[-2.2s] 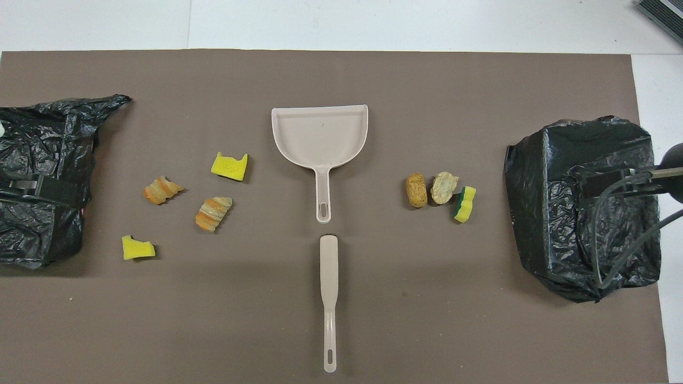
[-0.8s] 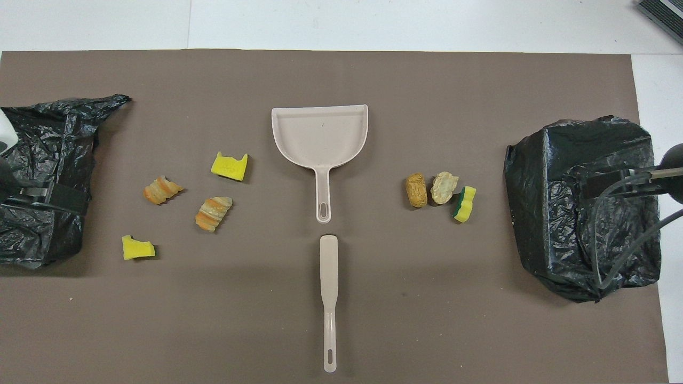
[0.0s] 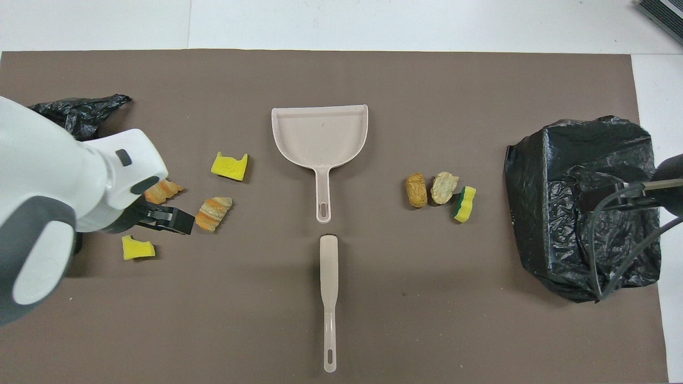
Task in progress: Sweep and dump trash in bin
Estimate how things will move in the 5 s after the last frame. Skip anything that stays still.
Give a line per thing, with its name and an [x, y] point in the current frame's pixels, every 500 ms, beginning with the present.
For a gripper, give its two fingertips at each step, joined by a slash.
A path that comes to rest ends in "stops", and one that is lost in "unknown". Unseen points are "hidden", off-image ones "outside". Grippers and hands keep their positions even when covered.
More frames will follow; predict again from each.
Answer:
beige hand brush: [330, 303] [330, 303] [330, 303] [330, 303] [330, 303] [316, 300] [275, 283] [214, 271] [160, 270] [150, 262] [163, 247]
small yellow sponge piece: [138, 249] hidden [138, 249] [138, 249] [138, 249] [138, 249] [138, 249] hidden hidden hidden [173, 217]
small striped croissant piece: [162, 191] hidden [162, 191] [162, 191] [162, 191] [162, 191] [162, 191] [162, 191] [163, 190] [169, 187] [176, 183]
robot's left gripper: [183, 226]/[130, 216] [276, 256]/[226, 249] [334, 293]/[289, 286] [350, 311]/[310, 306] [345, 311]/[316, 310] [326, 311]/[315, 312] [288, 291]/[277, 294] [226, 278]/[215, 283] [168, 280]/[158, 288] [142, 281]/[131, 288] [162, 257]/[151, 260]
robot's right gripper: [641, 202]/[583, 206] [641, 204]/[584, 208] [641, 204]/[584, 208] [641, 204]/[584, 208] [640, 205]/[583, 209] [638, 206]/[581, 210] [608, 202]/[553, 209] [484, 178]/[437, 178] [411, 162]/[369, 158] [354, 175]/[313, 176] [344, 191]/[305, 193]

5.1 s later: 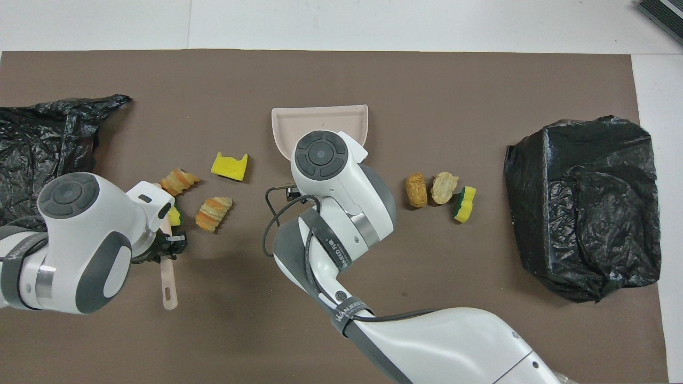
beige dustpan: [320, 151] [320, 151] [326, 151] [330, 171] [321, 204] [308, 210] [304, 207] [306, 205] [320, 194] [373, 178] [521, 170]
beige hand brush: [166, 243] [180, 236] [166, 222] [164, 213] [171, 209] [178, 208] [211, 218] [260, 233] [235, 221] [215, 213] [225, 223]
notched yellow sponge piece: [229, 166] [233, 165] [233, 165] [233, 165] [233, 165] [235, 165] [266, 171] [313, 179] [331, 170] [386, 157] [532, 147]
small yellow sponge piece: [173, 217] [202, 206] [201, 205] [201, 205] [201, 205] [204, 206] [237, 219] [293, 234] [305, 224] [352, 212] [489, 208]
small striped croissant piece: [178, 182] [204, 170] [204, 170] [204, 170] [204, 170] [207, 169] [233, 169] [291, 175] [307, 163] [359, 146] [499, 135]
large striped croissant piece: [213, 213] [228, 210] [228, 210] [228, 210] [228, 210] [228, 210] [257, 212] [303, 212] [315, 201] [363, 188] [504, 181]
robot's left gripper: [171, 253]/[160, 256] [193, 247]/[181, 248] [157, 231]/[145, 233] [176, 221]/[165, 222] [179, 217]/[168, 218] [181, 217]/[170, 217] [209, 223]/[198, 223] [277, 248]/[266, 248] [270, 243]/[259, 243] [207, 217]/[196, 219] [231, 226]/[220, 228]
robot's right gripper: [342, 193]/[304, 196] [334, 192]/[319, 193] [356, 183]/[344, 189] [394, 189]/[390, 202] [367, 217]/[365, 230] [358, 216]/[354, 229] [358, 217]/[354, 229] [359, 217]/[355, 230] [360, 216]/[356, 229] [423, 193]/[417, 207] [608, 195]/[602, 211]

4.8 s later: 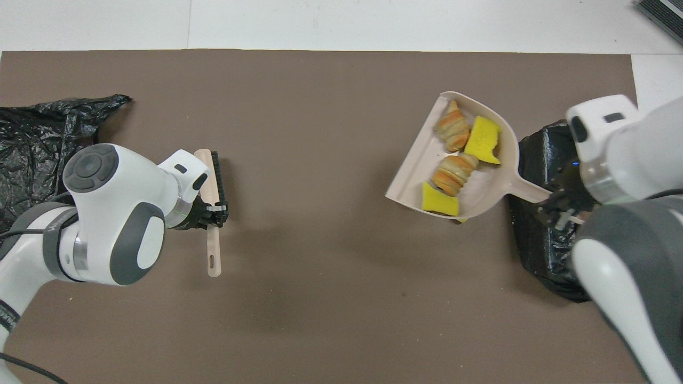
beige dustpan: [472, 162] [634, 188] [651, 197] [644, 202] [647, 202] [647, 204] [620, 203] [533, 199] [444, 173] [365, 144] [324, 138]
beige hand brush: [210, 212] [260, 249] [293, 291] [306, 308] stops
notched yellow sponge piece: [483, 140] [644, 162] [644, 172] [601, 175] [601, 185] [593, 200] [583, 214] hidden [583, 214] stops
small yellow sponge piece: [440, 199] [602, 227] [607, 238] [571, 245] [580, 245] [586, 243] [586, 243] hidden [586, 243] stops
small striped croissant piece: [452, 127] [606, 155] [608, 168] [566, 177] [568, 177] [568, 177] [568, 177] hidden [568, 177] stops
large striped croissant piece: [455, 173] [616, 199] [612, 208] [562, 209] [561, 210] [561, 210] [561, 210] hidden [561, 210] stops
robot's left gripper: [218, 220]/[207, 222] [271, 258]/[261, 260] [312, 315]/[301, 316] [316, 312]/[297, 316] [298, 249]/[258, 260] [258, 190]/[217, 197] [158, 175]/[114, 181] [97, 163]/[43, 166] [80, 168]/[22, 167] [79, 174]/[21, 173] [78, 177]/[20, 176]
robot's right gripper: [541, 191]/[534, 206] outside outside outside outside outside outside [639, 232]/[629, 251] [508, 223]/[491, 231] [367, 191]/[351, 191] [314, 183]/[300, 182]

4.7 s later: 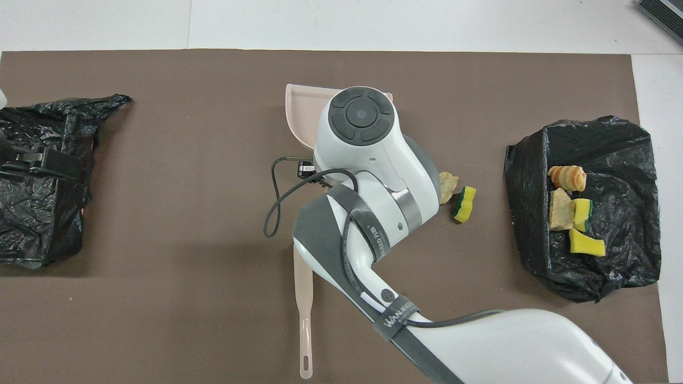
beige dustpan: [336, 135] [315, 140] [306, 147] [305, 151] [305, 151] [305, 151] [305, 151] [305, 151] [309, 151] [297, 145] [293, 144]
beige hand brush: [304, 308] [304, 308] [304, 308] [304, 308] [304, 308] [304, 308] [304, 308] [304, 308] [303, 307] [335, 297] [398, 271]
robot's left gripper: [78, 176]/[19, 175] [79, 177]/[20, 176] [78, 177]/[20, 176] [98, 180]/[42, 177] [186, 182]/[138, 173] [270, 173]/[227, 168] [311, 178]/[268, 174] [322, 190]/[283, 186] [317, 199]/[294, 196] [295, 184]/[282, 183] [294, 191]/[282, 190]
robot's right gripper: [336, 183]/[322, 181] [311, 182]/[298, 180] [310, 196]/[293, 194] [322, 204]/[279, 202] [313, 295]/[268, 300] [331, 347]/[290, 355] [327, 347]/[294, 353] [324, 345]/[293, 352] [315, 344]/[303, 347] [341, 335]/[329, 337] [415, 312]/[402, 314]

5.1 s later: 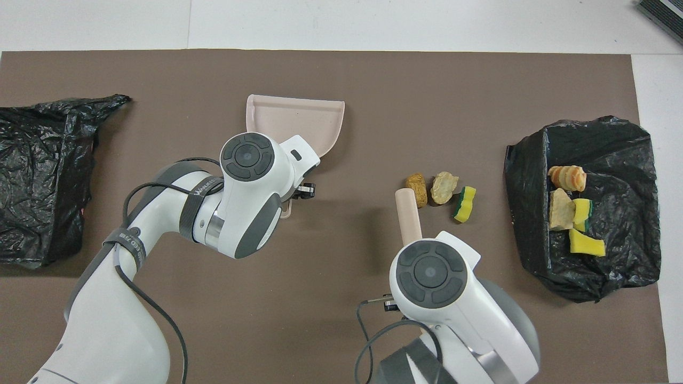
beige dustpan: [293, 144] [294, 144] [296, 139] [284, 119] [287, 161] [311, 203] [319, 214] [311, 204] [276, 177] [206, 153] [109, 154]
beige hand brush: [416, 262] [487, 218] [512, 198] [478, 213] [436, 226] [405, 239] [368, 248] [365, 256] [368, 288] [355, 309] [357, 312]
golden brown nugget: [416, 191] [416, 191] [416, 191] [416, 191] [385, 192] [366, 191] [353, 179] [340, 166] [305, 138] [242, 113] [144, 114]
pale bread piece: [444, 188] [444, 188] [444, 188] [443, 188] [406, 195] [382, 204] [346, 206] [331, 194] [300, 166] [234, 144] [133, 146]
green and yellow sponge piece: [464, 204] [464, 204] [464, 204] [455, 209] [414, 220] [384, 230] [340, 239] [324, 229] [290, 201] [223, 182] [121, 184]
robot's left gripper: [295, 193]/[280, 191] [298, 189]/[274, 186] [291, 183]/[278, 181] [259, 169]/[248, 163] [234, 188]/[228, 176] [255, 220]/[253, 207] [266, 228]/[265, 215] [262, 220]/[260, 208] [221, 193]/[220, 180] [142, 165]/[141, 151] [24, 166]/[24, 151]
robot's right gripper: [430, 301]/[416, 303] [500, 245]/[487, 248] [527, 228]/[516, 231] [492, 245]/[480, 247] [450, 260]/[438, 261] [416, 274]/[404, 274] [373, 290]/[362, 290] [375, 292]/[363, 293] [387, 335]/[374, 338] [358, 351]/[345, 352] [363, 350]/[351, 351]

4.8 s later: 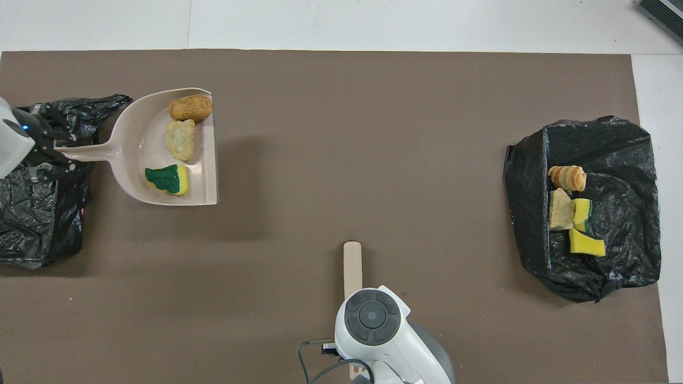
beige dustpan: [150, 148] [57, 161] [3, 171] [1, 174] hidden hidden hidden [19, 156] [83, 156] [154, 151] [233, 158]
golden brown nugget: [191, 108] [85, 121] [20, 133] [27, 147] [44, 159] [44, 159] [44, 159] hidden hidden hidden hidden
pale bread piece: [180, 140] [74, 153] [9, 161] [12, 170] [25, 180] [25, 180] [25, 180] hidden hidden hidden hidden
green and yellow sponge piece: [168, 178] [63, 191] [3, 198] hidden hidden hidden hidden hidden hidden hidden hidden
robot's left gripper: [76, 163]/[76, 148] outside outside outside outside outside outside outside [10, 185]/[1, 169] [105, 203]/[90, 195] [220, 213]/[206, 208]
robot's right gripper: [361, 350]/[350, 350] [369, 349]/[344, 350] [394, 283]/[351, 281] [431, 242]/[384, 239] [491, 225]/[438, 222] [598, 211]/[540, 205] [660, 200]/[600, 199] [654, 200]/[593, 200] [651, 200]/[590, 200] [655, 203]/[594, 203] [659, 202]/[598, 202]

